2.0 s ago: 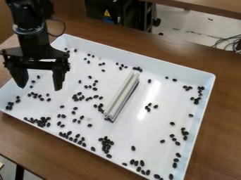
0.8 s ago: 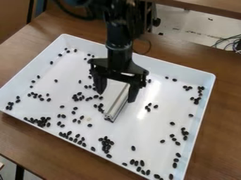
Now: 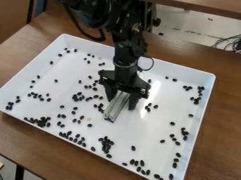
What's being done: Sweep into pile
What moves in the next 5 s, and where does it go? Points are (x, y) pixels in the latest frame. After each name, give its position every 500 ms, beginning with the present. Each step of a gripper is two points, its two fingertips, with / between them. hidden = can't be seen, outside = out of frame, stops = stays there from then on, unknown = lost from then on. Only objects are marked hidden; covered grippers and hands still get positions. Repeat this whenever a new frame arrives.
silver aluminium bar sweeper: (122, 96) (123, 98) (137, 98) (161, 118) (176, 130) (179, 121) (163, 110) (125, 96) (87, 82) (56, 82) (32, 93)
black beans: (100, 115) (100, 115) (100, 115) (100, 115) (100, 115) (100, 115) (99, 115) (95, 115) (92, 114) (87, 115) (82, 117)
black robot gripper: (110, 101)/(131, 110) (110, 104)/(125, 112) (123, 104)/(134, 113) (148, 127)/(164, 136) (163, 143)/(180, 151) (167, 131)/(183, 139) (153, 122)/(169, 127) (117, 108)/(131, 110) (80, 94)/(94, 92) (50, 95)/(65, 92) (24, 106)/(41, 103)

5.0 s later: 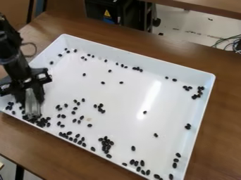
silver aluminium bar sweeper: (32, 93) (91, 85) (145, 105) (146, 108) (112, 100) (88, 89) (59, 87) (70, 90) (115, 92) (157, 95) (187, 99)
black beans: (82, 117) (82, 117) (82, 117) (82, 117) (81, 116) (80, 116) (77, 116) stops
black robot gripper: (24, 106)/(41, 103) (85, 96)/(100, 95) (138, 116)/(155, 116) (139, 119)/(156, 119) (105, 111)/(121, 111) (78, 99)/(94, 100) (49, 95)/(64, 98) (60, 98)/(76, 101) (106, 101)/(121, 105) (148, 104)/(164, 108) (178, 109)/(195, 112)

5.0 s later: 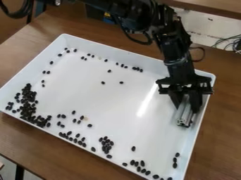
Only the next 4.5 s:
silver aluminium bar sweeper: (187, 99) (168, 93) (108, 76) (85, 68) (48, 75) (36, 89) (52, 68) (63, 70) (74, 71) (84, 72)
black beans: (75, 116) (75, 116) (72, 115) (70, 115) (67, 117) stops
black robot gripper: (178, 109)/(195, 112) (159, 101)/(175, 105) (100, 82)/(115, 83) (77, 75)/(91, 74) (41, 83)/(56, 81) (26, 99)/(45, 95) (44, 75)/(61, 74) (61, 73)/(82, 73) (78, 71)/(103, 73) (96, 70)/(124, 72)

